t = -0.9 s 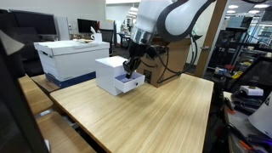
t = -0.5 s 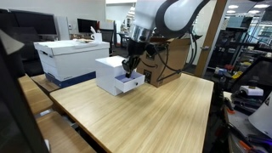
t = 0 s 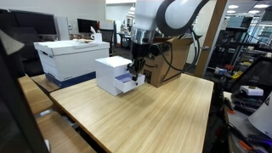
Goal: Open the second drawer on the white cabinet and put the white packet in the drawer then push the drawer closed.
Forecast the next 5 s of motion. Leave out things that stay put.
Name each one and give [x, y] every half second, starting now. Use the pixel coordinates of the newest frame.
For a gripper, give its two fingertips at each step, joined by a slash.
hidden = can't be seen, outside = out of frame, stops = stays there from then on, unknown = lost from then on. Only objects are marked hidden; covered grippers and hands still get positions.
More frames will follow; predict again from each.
white middle drawer: [127, 81] [127, 81] [124, 79] [121, 78] [118, 76] [116, 75] stops
gripper: [134, 80]/[134, 80] [136, 85]/[136, 85] [130, 84]/[130, 84] [127, 80]/[127, 80] [124, 79]/[124, 79] [121, 78]/[121, 78] [121, 77]/[121, 77] [130, 73]/[126, 76] [136, 62]/[128, 68] [146, 53]/[138, 59] [155, 51]/[149, 56]

